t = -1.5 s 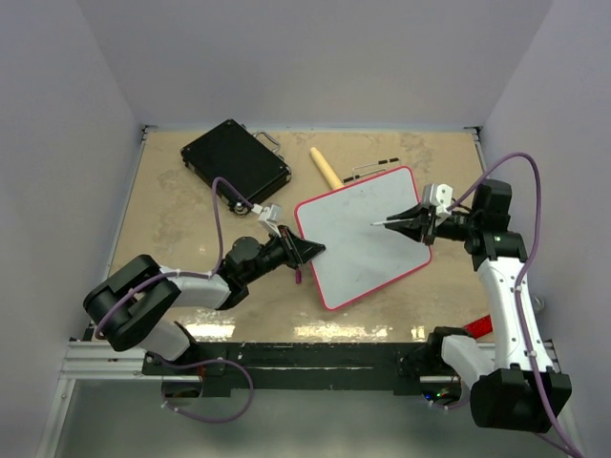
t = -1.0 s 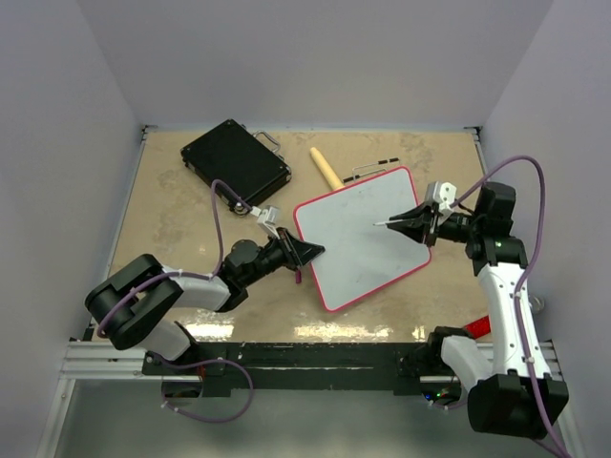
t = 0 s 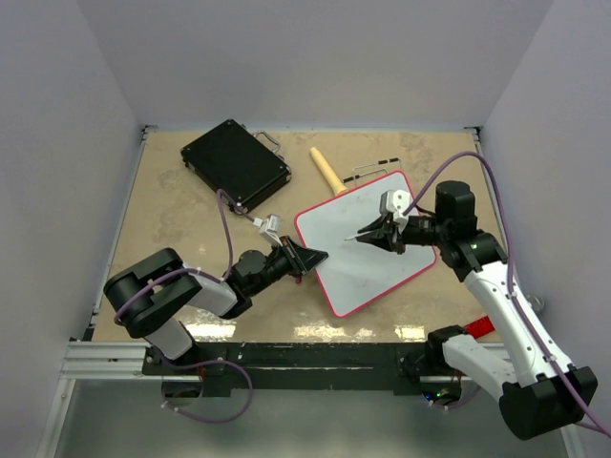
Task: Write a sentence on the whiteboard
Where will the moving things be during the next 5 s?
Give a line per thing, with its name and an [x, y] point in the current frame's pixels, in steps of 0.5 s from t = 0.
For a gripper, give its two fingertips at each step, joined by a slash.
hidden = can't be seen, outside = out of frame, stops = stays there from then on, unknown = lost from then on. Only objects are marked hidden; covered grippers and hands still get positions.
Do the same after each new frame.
white marker pen: [365, 234] [359, 234] [354, 234] [350, 224] [346, 220] [344, 220] [342, 222] [341, 225] stops
robot's right gripper: [358, 235]/[358, 232] [354, 236]/[355, 232] [345, 237]/[345, 233] [342, 224]/[344, 220] [338, 219]/[339, 216] [336, 219]/[338, 216] [334, 220]/[336, 217] [331, 224]/[332, 221] [333, 230]/[334, 227] [337, 227]/[339, 224] [336, 228]/[338, 224]

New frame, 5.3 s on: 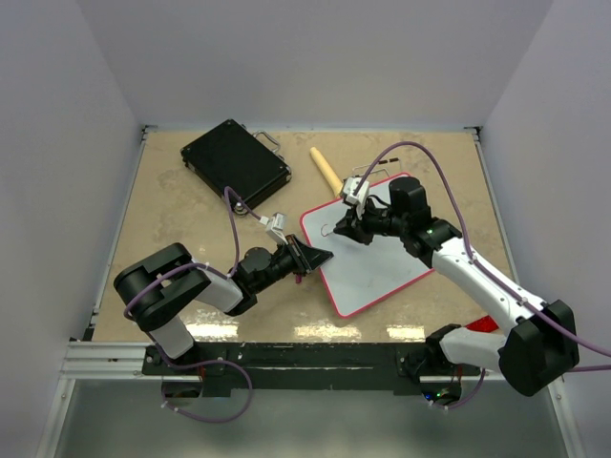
robot's right gripper: [335, 228]/[336, 225] [337, 224]/[339, 221] [338, 222]/[340, 219] [337, 225]/[338, 222] [338, 229]/[340, 226] [339, 229]/[340, 226] [343, 221]/[344, 218] [344, 224]/[345, 221] [343, 223]/[344, 220] [344, 218]/[346, 215] [346, 225]/[347, 222]

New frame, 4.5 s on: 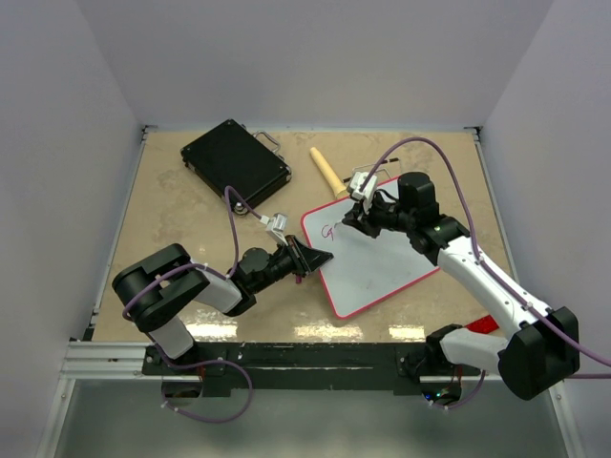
white marker pen: [351, 220] [351, 221] [351, 222] [360, 216] [358, 223] [357, 221] [360, 219] [362, 225] [359, 224] [368, 213] [368, 202]
robot's right gripper: [344, 218]/[346, 215] [346, 226]/[347, 222] [341, 226]/[342, 222] [352, 215]/[353, 211] [350, 222]/[351, 219] [350, 219]/[351, 216] [353, 217]/[355, 214] [354, 225]/[355, 222] [349, 223]/[351, 220] [360, 211]/[362, 208] [361, 201]/[363, 198]

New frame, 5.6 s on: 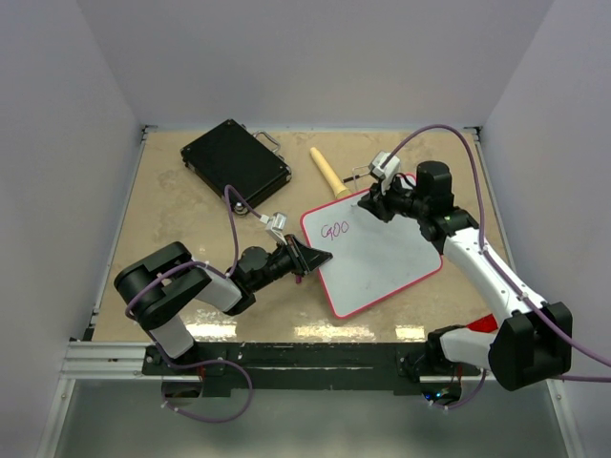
white marker pen: [368, 202] [369, 214] [370, 218] [368, 214] [369, 218] [370, 222] [370, 219] [371, 220] [374, 219] [381, 215] [384, 214]
robot's right gripper: [360, 201]/[362, 198] [362, 213]/[364, 210] [363, 218]/[364, 215] [360, 213]/[362, 210] [358, 219]/[360, 216] [363, 222]/[364, 219] [363, 218]/[364, 215] [364, 220]/[365, 217] [365, 220]/[367, 217] [375, 211]/[377, 208] [375, 213]/[377, 210]

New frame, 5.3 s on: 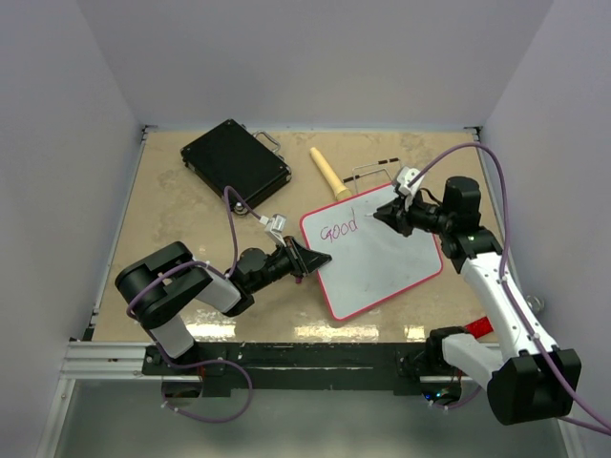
white marker pen: [384, 214] [384, 213] [384, 211] [386, 207] [385, 206] [384, 207] [385, 211] [387, 212] [388, 204] stops
robot's right gripper: [376, 212]/[377, 209] [376, 210]/[378, 207] [375, 211]/[377, 208] [380, 206]/[382, 203] [378, 205]/[380, 203] [377, 204]/[379, 201] [378, 214]/[380, 211] [380, 216]/[382, 213] [382, 202]/[384, 199] stops

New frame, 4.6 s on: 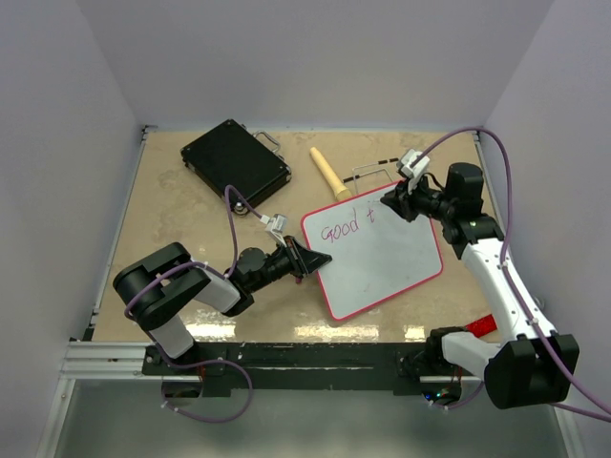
white marker pen: [390, 199] [388, 201] [389, 202] [390, 207] [390, 211] [390, 212] [392, 209] [393, 210] [394, 213] [395, 207] [395, 199]
robot's right gripper: [383, 197]/[385, 195] [382, 199]/[384, 197] [383, 199]/[385, 197] [383, 205]/[385, 203] [384, 215]/[385, 212] [383, 210]/[385, 208] [385, 203]/[387, 201] [386, 213]/[388, 210] [386, 213]/[388, 211] [388, 206]/[390, 203] [389, 197]/[392, 194]

